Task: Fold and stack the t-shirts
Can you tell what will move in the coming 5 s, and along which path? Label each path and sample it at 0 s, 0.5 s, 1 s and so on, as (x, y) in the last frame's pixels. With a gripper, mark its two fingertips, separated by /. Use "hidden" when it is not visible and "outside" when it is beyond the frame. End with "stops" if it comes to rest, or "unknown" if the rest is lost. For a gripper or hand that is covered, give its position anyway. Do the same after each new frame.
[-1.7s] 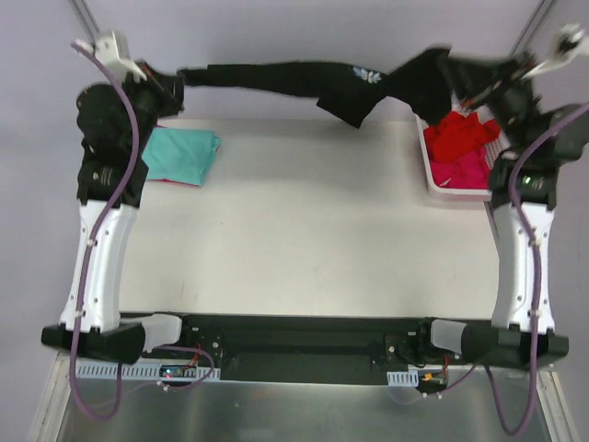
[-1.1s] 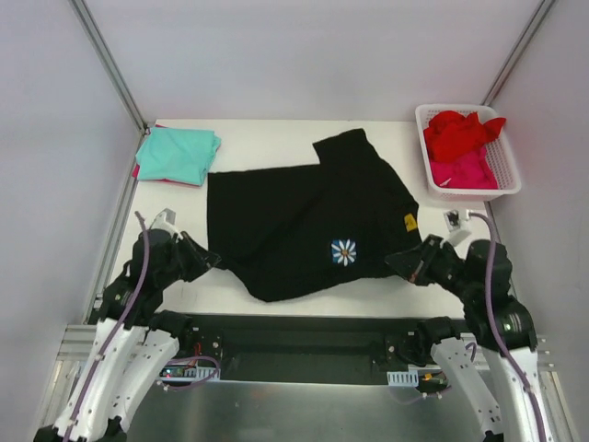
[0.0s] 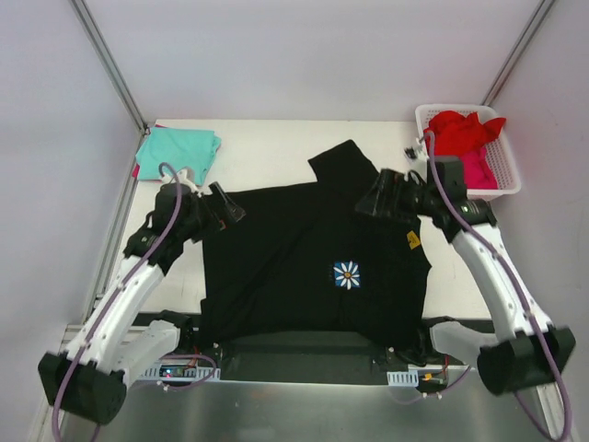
robot's left gripper: (216, 225)/(243, 211) (245, 184)/(270, 173) (241, 175)/(268, 168) (232, 173)/(261, 166) (229, 170)/(258, 163) (225, 169)/(255, 162) (221, 171)/(252, 163) (222, 188)/(253, 183) (223, 209)/(255, 205) (228, 203)/(258, 198) (232, 211)/(261, 206)
robot's right gripper: (357, 208)/(382, 213) (348, 162)/(363, 173) (350, 154)/(369, 163) (341, 169)/(364, 174) (340, 169)/(360, 176) (345, 162)/(362, 173) (350, 149)/(366, 160) (350, 161)/(375, 167) (366, 231)/(396, 228) (363, 209)/(392, 209) (365, 193)/(393, 197)

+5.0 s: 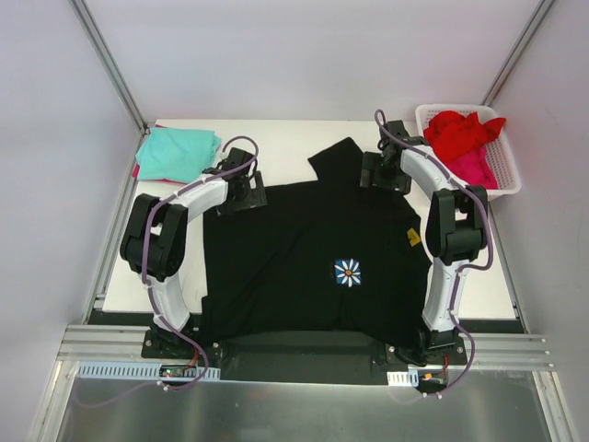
black t-shirt with daisy print: (317, 253) (317, 253) (314, 251) (313, 244) (312, 237) (311, 230) (311, 222) stops
robot's left gripper: (232, 212)/(261, 206) (228, 214)/(256, 207) (226, 206)/(254, 199) (227, 205)/(255, 198) (230, 194)/(257, 187) (233, 179)/(259, 170) (238, 168)/(263, 158) (229, 159)/(256, 149) (233, 217)/(263, 212) (221, 231)/(253, 227) (223, 226)/(254, 220)
robot's right gripper: (365, 192)/(393, 196) (363, 190)/(390, 195) (357, 184)/(383, 189) (362, 186)/(388, 192) (369, 175)/(394, 183) (368, 164)/(391, 175) (370, 155)/(390, 167) (363, 142)/(387, 152) (356, 238)/(386, 240) (369, 252)/(400, 255) (371, 236)/(402, 240)

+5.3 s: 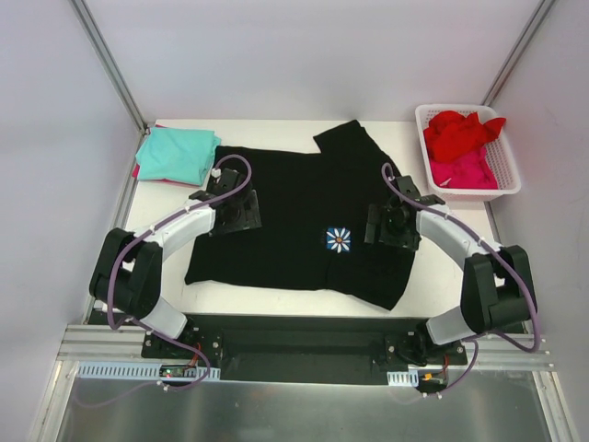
robot's left gripper: (224, 230)/(255, 225) (224, 233)/(255, 228) (224, 233)/(255, 227) (224, 232)/(255, 227) (239, 197)/(270, 193) (231, 176)/(259, 169) (227, 177)/(253, 169) (224, 175)/(249, 166) (223, 174)/(248, 164) (222, 173)/(247, 162) (228, 178)/(256, 169)
robot's right gripper: (368, 245)/(397, 250) (371, 268)/(400, 273) (372, 270)/(398, 275) (371, 273)/(396, 278) (358, 218)/(384, 221) (352, 190)/(374, 196) (366, 184)/(387, 192) (366, 180)/(387, 189) (366, 167)/(386, 178) (370, 165)/(390, 177) (374, 191)/(401, 200)

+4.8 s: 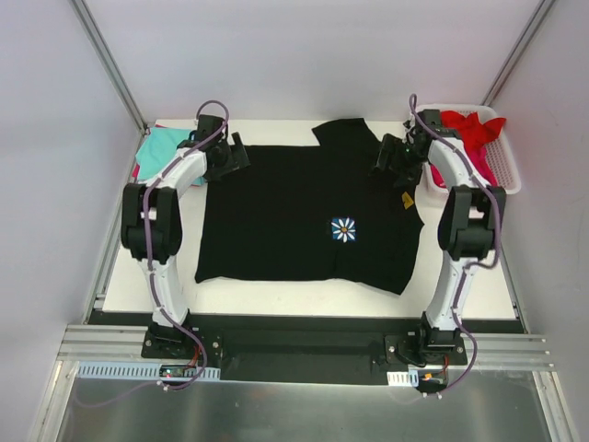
robot's left gripper: (222, 176)/(248, 166) (233, 217)/(264, 211) (225, 220)/(256, 214) (225, 223)/(256, 217) (225, 224)/(256, 218) (225, 225)/(257, 219) (229, 220)/(260, 215) stops
robot's right gripper: (371, 174)/(394, 184) (384, 248)/(411, 257) (388, 255)/(411, 263) (388, 255)/(407, 261) (389, 259)/(402, 263) (393, 262)/(396, 263) (387, 277)/(390, 277) (382, 311)/(384, 311) (373, 322)/(390, 320) (370, 273)/(388, 275) (375, 238)/(390, 241)

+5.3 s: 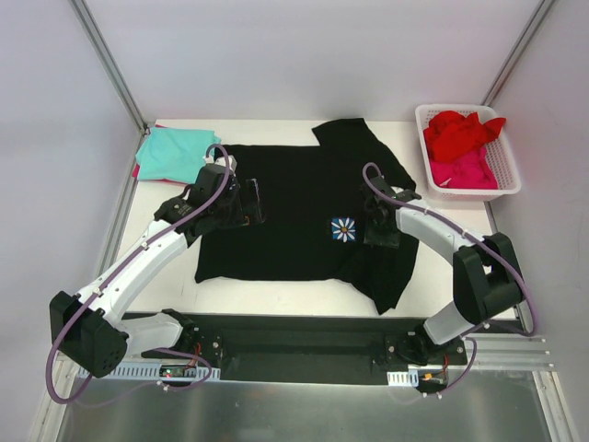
black t-shirt with daisy print: (314, 213) (315, 215) (315, 217) (315, 217) (315, 217) (315, 220) stops
robot's left gripper: (232, 219)/(265, 215) (234, 220)/(266, 216) (234, 220)/(267, 216) (234, 250)/(264, 245) (235, 247)/(265, 242) (234, 243)/(263, 236) (234, 243)/(263, 236) (236, 238)/(264, 233) (249, 206)/(275, 199) (241, 191)/(268, 185) (225, 194)/(252, 185)
robot's right gripper: (373, 246)/(385, 248) (353, 277)/(365, 277) (359, 279)/(372, 279) (349, 279)/(362, 279) (341, 281)/(353, 280) (334, 286)/(345, 284) (331, 299)/(342, 296) (337, 267)/(351, 265) (352, 212)/(365, 214) (356, 214)/(371, 218) (365, 215)/(381, 220)

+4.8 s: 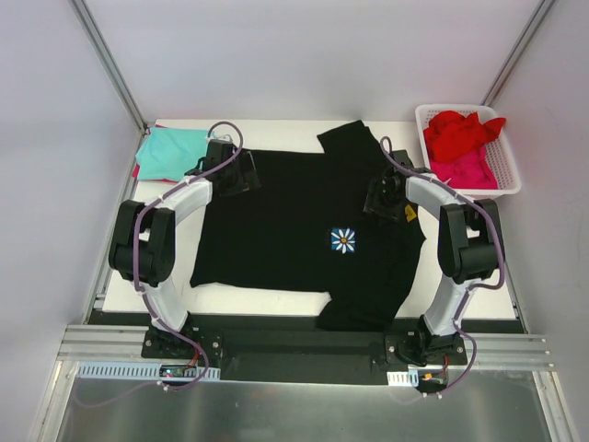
black t-shirt with daisy print: (315, 225) (315, 224) (315, 223) (316, 217) (318, 214) stops
robot's left gripper: (230, 191)/(258, 183) (228, 191)/(254, 182) (228, 188)/(253, 178) (227, 180)/(252, 169) (227, 174)/(252, 163) (222, 158)/(251, 148) (229, 235)/(259, 231) (230, 241)/(261, 239) (231, 243)/(262, 242) stops
robot's right gripper: (363, 217)/(378, 222) (365, 213)/(381, 218) (368, 205)/(384, 209) (369, 194)/(385, 199) (372, 185)/(388, 191) (375, 185)/(392, 191) (385, 254)/(401, 261) (385, 277)/(402, 286) (387, 299)/(404, 308) (384, 309)/(399, 316) (382, 313)/(398, 319)

